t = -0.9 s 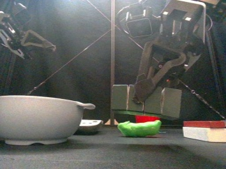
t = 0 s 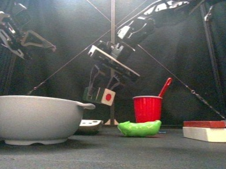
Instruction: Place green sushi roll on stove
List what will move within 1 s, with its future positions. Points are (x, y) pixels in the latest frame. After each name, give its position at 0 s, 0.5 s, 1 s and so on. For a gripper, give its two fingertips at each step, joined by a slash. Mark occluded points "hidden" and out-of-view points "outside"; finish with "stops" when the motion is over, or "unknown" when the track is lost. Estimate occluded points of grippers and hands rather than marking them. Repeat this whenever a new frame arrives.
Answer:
green sushi roll: (99, 96) (93, 103) (90, 106)
right gripper: (88, 99)/(103, 96) (83, 103)/(97, 101) (81, 106)/(94, 104)

